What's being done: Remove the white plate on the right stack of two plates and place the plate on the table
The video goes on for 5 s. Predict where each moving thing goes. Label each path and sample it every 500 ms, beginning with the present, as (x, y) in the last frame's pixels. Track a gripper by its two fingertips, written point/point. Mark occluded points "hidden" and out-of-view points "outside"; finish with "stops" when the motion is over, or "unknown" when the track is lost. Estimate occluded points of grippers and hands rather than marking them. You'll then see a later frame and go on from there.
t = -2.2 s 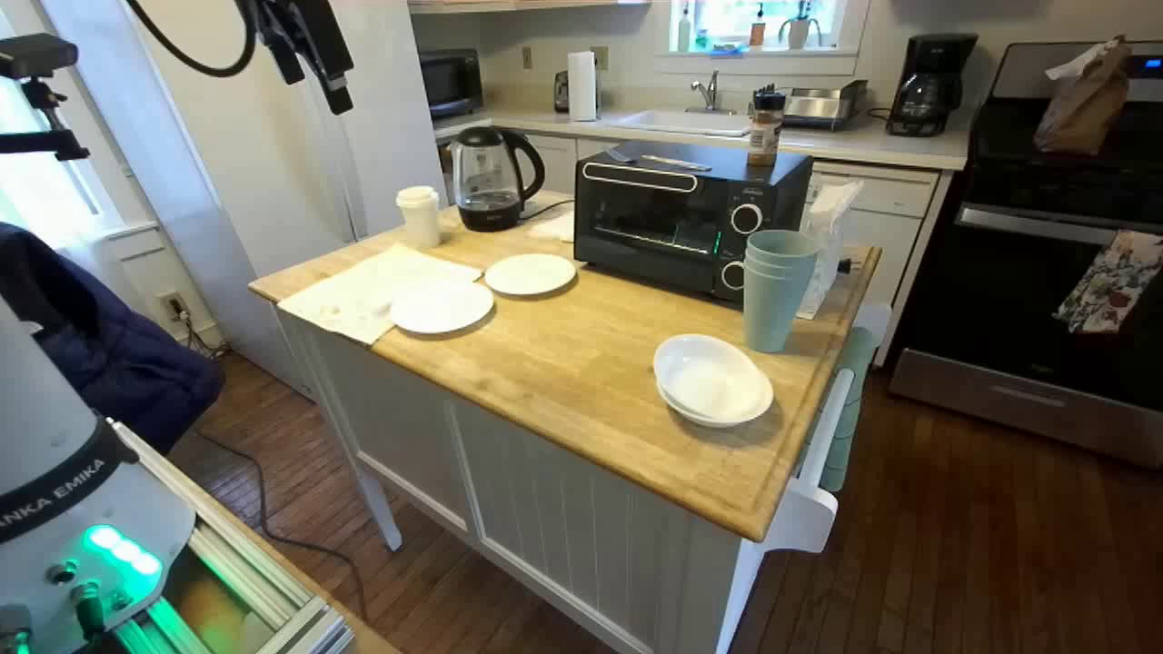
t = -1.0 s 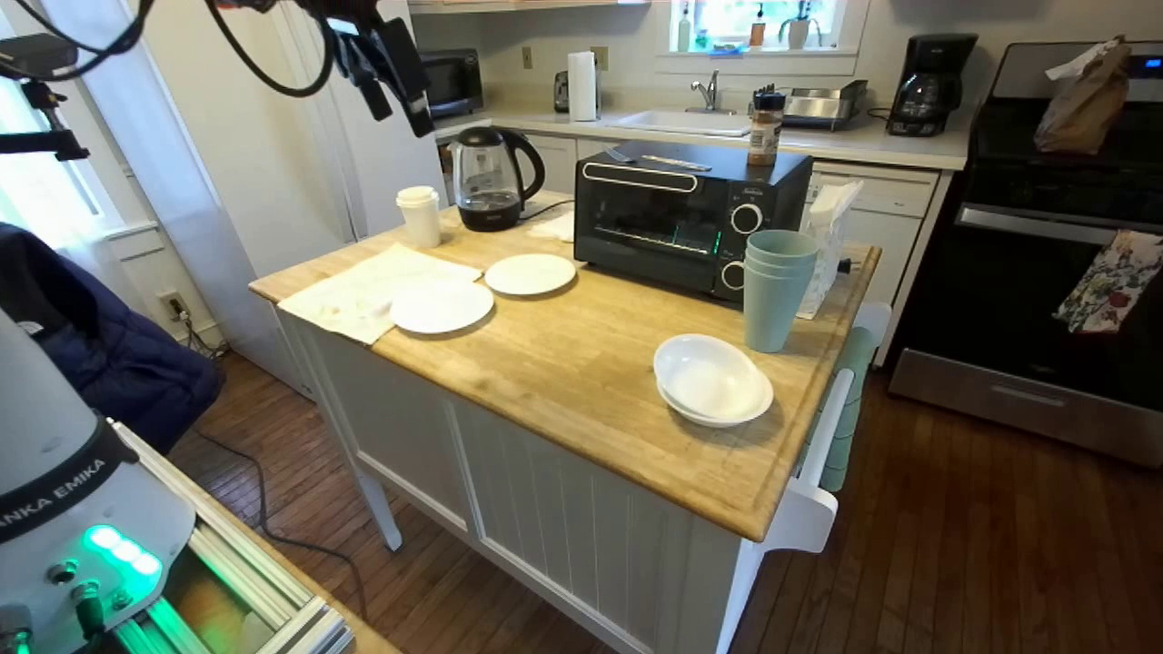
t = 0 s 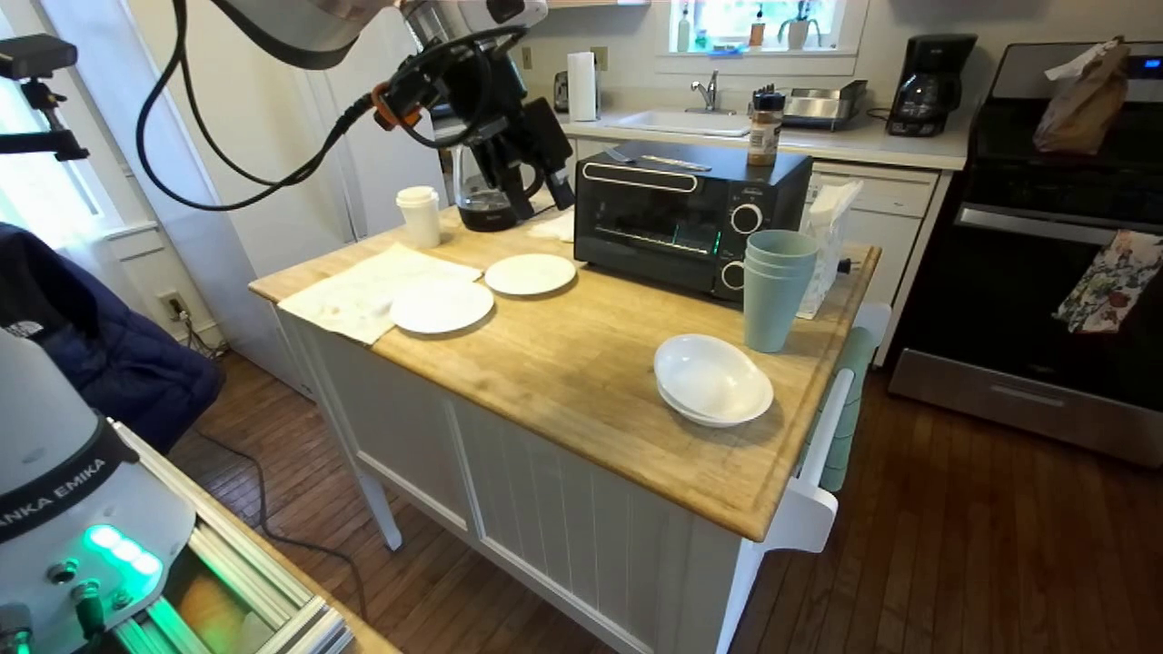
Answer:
gripper: (567, 206)/(529, 216) (576, 226)/(538, 232) (630, 285)/(588, 283) (656, 323)/(609, 315) (688, 341)/(638, 335) (694, 353)/(644, 347) (690, 360)/(654, 354) (692, 358)/(659, 353) (690, 355)/(661, 351) (683, 354)/(661, 351) (677, 356)/(661, 354)

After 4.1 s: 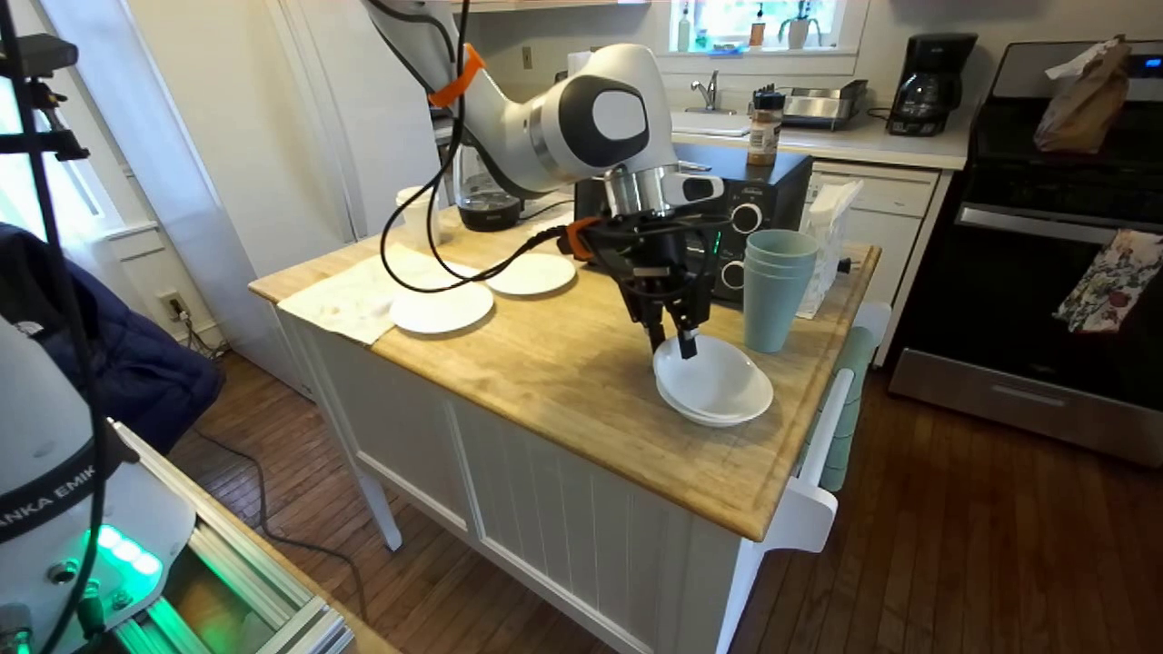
white bowl-shaped plate: (707, 378) (707, 377) (707, 377) (707, 376) (707, 375) (708, 374) (710, 371) (710, 363) (704, 350) (691, 328) (647, 312)
gripper: (688, 355)/(661, 351) (682, 354)/(661, 352) (676, 357)/(662, 355) (674, 354)/(666, 353) (674, 352)/(670, 352) (676, 349)/(672, 348) (677, 345)/(673, 345) (678, 334)/(674, 334) (669, 328)/(665, 328) (661, 304)/(657, 305) (614, 289)/(611, 290)

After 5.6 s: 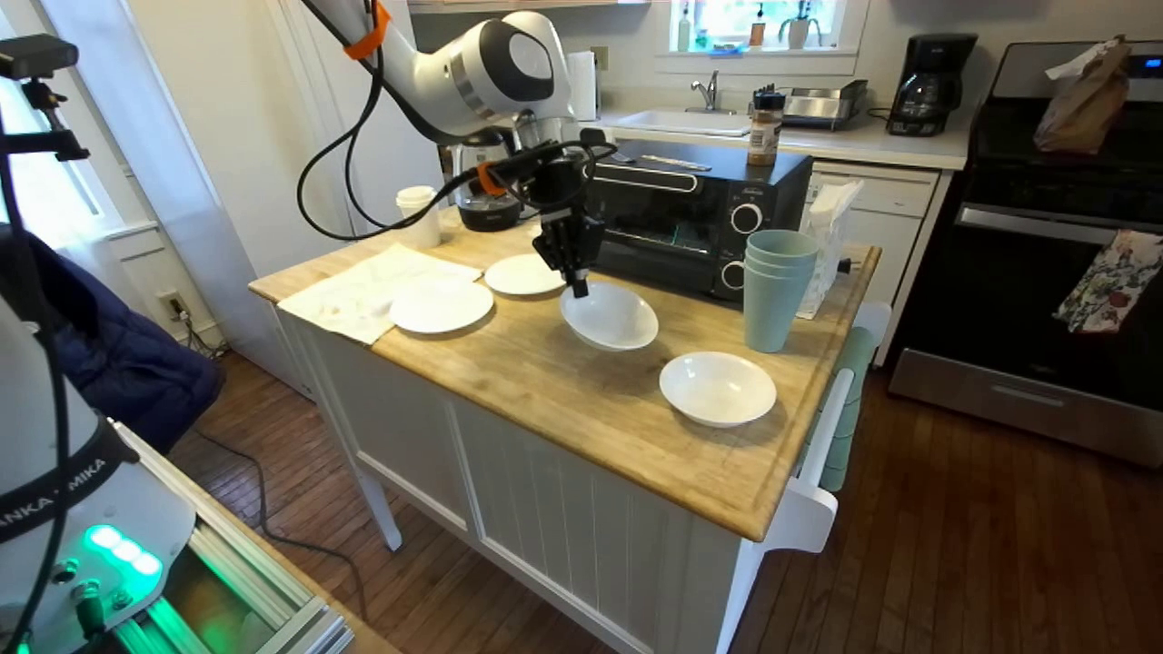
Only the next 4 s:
white bowl-shaped plate: (609, 318) (595, 326) (596, 332) (598, 338) stops
gripper: (581, 295)/(578, 296) (569, 306)/(566, 306) (569, 314)/(567, 314) (573, 315)/(570, 315) (582, 310)/(560, 312) (589, 293)/(553, 295) (597, 281)/(553, 271) (606, 274)/(559, 256) (613, 267)/(565, 249)

